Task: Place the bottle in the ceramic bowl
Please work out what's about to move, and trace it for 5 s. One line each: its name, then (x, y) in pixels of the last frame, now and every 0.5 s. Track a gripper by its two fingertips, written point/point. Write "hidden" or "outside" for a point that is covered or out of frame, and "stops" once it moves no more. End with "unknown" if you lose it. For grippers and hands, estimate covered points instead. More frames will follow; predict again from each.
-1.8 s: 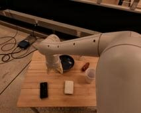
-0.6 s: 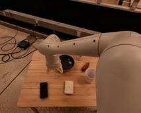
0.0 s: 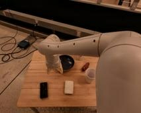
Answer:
robot's right gripper: (49, 74)/(63, 72) (49, 74)/(63, 72) (49, 74)/(63, 72) (49, 74)/(63, 72) (51, 73)/(64, 70) (60, 67)/(72, 63) (69, 61)/(80, 56) (74, 58)/(84, 53) (77, 55)/(86, 51) (78, 54)/(87, 49) (79, 54)/(87, 50)

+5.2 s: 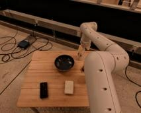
clear plastic bottle: (80, 53) (80, 53) (81, 53) (80, 53) (79, 54) (76, 55) (72, 55) (69, 57) (67, 58) (66, 59) (66, 60)
robot's right gripper: (79, 54)/(87, 50) (78, 53)/(86, 50) (78, 53)/(85, 50) (81, 53)/(82, 53) (82, 52)/(82, 52) (78, 51)/(79, 50) (73, 52)/(74, 52) (70, 56)/(71, 56) (68, 58)/(69, 57) (66, 59)/(69, 57) (63, 62)/(71, 56)

